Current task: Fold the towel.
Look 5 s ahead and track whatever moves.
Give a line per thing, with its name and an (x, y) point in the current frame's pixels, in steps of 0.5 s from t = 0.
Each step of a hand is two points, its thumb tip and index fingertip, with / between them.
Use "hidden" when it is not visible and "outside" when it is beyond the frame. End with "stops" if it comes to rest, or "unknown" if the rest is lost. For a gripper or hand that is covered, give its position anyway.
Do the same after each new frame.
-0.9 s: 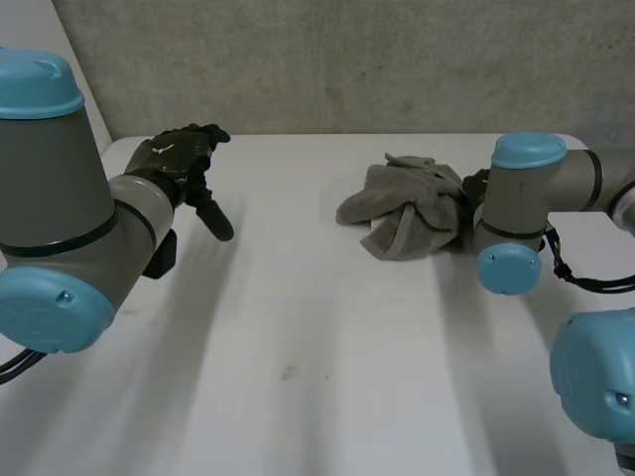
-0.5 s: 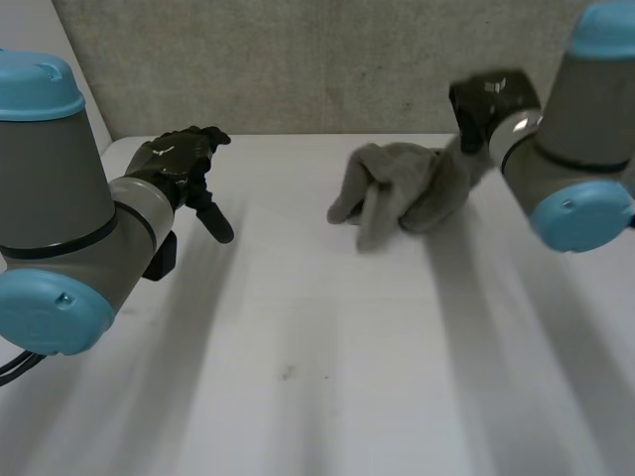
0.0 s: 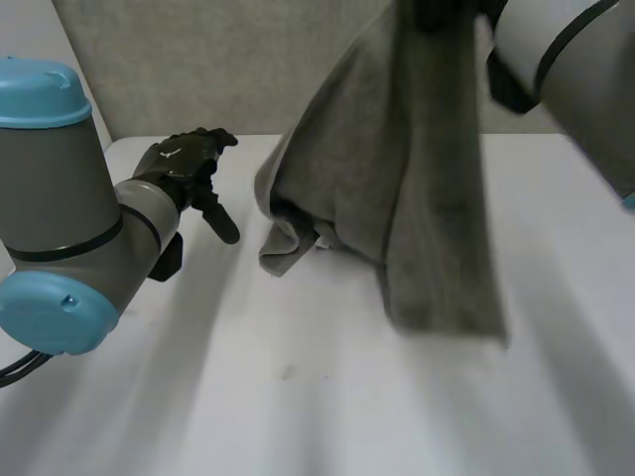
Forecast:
gray towel: (395, 174) (367, 221) (408, 189) (434, 194) (439, 214) (439, 221) (441, 224) (440, 228) (446, 206) (378, 222) (347, 183)
left robot hand: (233, 239)/(235, 143) (276, 261)/(278, 172) (306, 238)/(291, 162) (295, 244)/(281, 180) (275, 269)/(274, 209) (278, 278)/(283, 227) (277, 270)/(281, 237) (277, 264)/(281, 247) (208, 214)/(213, 189) (82, 168)/(106, 147) (97, 146)/(117, 126)
right robot hand: (429, 24)/(415, 8) (433, 85)/(413, 58) (488, 64)/(459, 35) (520, 62)/(488, 30) (532, 83)/(504, 51) (534, 99)/(508, 68) (538, 107)/(513, 76) (532, 113)/(509, 83) (583, 81)/(560, 50) (630, 103)/(623, 74) (583, 109)/(576, 81)

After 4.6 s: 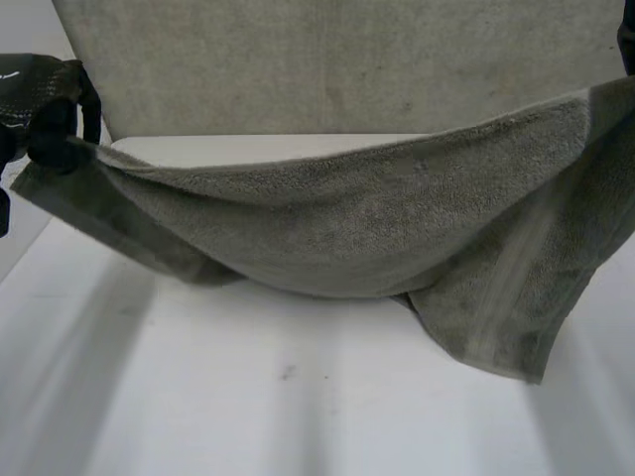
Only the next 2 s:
gray towel: (368, 224) (344, 178) (320, 131) (328, 210) (339, 264)
left robot hand: (66, 163)/(92, 142) (101, 144)/(121, 123) (135, 125)/(149, 105) (137, 261)/(152, 242) (147, 266)/(166, 245)
right robot hand: (633, 107)/(631, 77) (576, 109)/(568, 82) (518, 111)/(506, 86) (531, 248)/(512, 224) (543, 262)/(522, 242)

